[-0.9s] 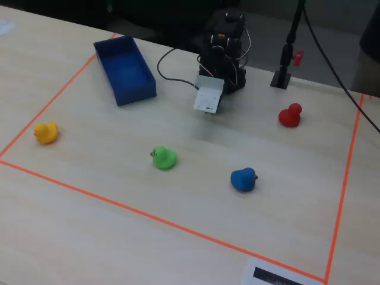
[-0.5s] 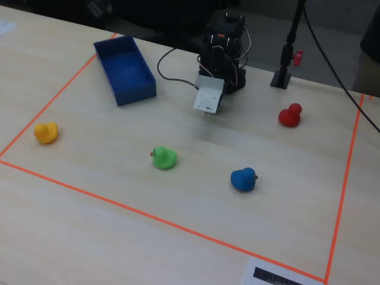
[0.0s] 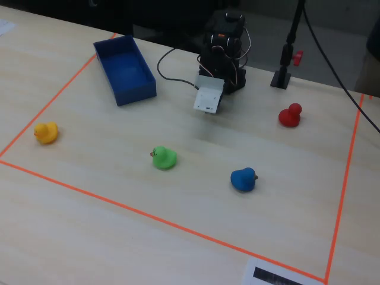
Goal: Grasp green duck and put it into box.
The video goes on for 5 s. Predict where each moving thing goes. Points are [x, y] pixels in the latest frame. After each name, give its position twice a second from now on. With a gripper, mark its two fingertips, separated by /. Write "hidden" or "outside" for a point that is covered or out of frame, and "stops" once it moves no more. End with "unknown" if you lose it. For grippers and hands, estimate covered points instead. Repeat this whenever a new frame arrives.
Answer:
green rubber duck: [164, 158] [164, 158] [164, 158] [164, 158] [164, 158] [164, 158] [164, 158] [164, 159] [162, 161] [155, 162] [131, 121]
black robot gripper: [205, 112]/[210, 113] [205, 112]/[210, 113] [205, 112]/[210, 113] [204, 112]/[208, 113] [175, 119]/[190, 124] [153, 133]/[176, 141] [150, 150]/[175, 159] [154, 153]/[179, 163] [151, 159]/[177, 169] [149, 161]/[167, 168] [128, 123]/[139, 130]

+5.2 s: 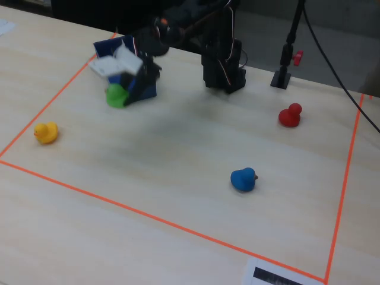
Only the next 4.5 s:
green rubber duck: [117, 95] [119, 87] [120, 80] [122, 72] stops
black robot gripper: [114, 98]/[125, 106] [118, 89]/[125, 97] [121, 81]/[126, 89] [125, 72]/[127, 81] [127, 65]/[128, 74] [170, 103]/[175, 104] [201, 114]/[207, 116] [202, 114]/[207, 115] stops

